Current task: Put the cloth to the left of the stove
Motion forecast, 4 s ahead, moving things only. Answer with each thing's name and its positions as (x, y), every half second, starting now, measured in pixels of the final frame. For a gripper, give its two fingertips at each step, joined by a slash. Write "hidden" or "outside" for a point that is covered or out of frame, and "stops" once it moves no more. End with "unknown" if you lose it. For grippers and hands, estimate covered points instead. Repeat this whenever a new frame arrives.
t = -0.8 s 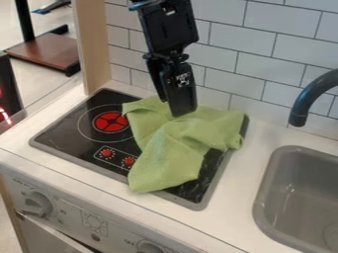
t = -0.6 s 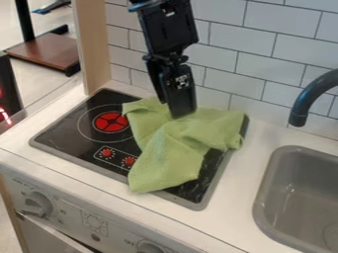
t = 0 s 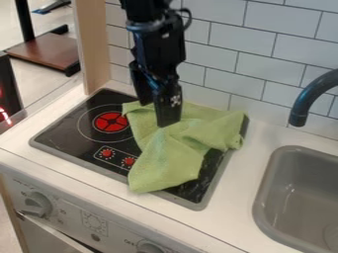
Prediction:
green cloth: (178, 140) (179, 140) (183, 138) (178, 130) (172, 122) (157, 117) (134, 115) (119, 117) (110, 121)
robot gripper: (147, 104)/(169, 125) (161, 122)/(182, 142) (176, 133)/(197, 156) (160, 125)/(182, 145) (145, 116)/(167, 134) (125, 114)/(148, 130) (101, 115)/(125, 130) (85, 116)/(110, 132) (77, 119)/(101, 135)

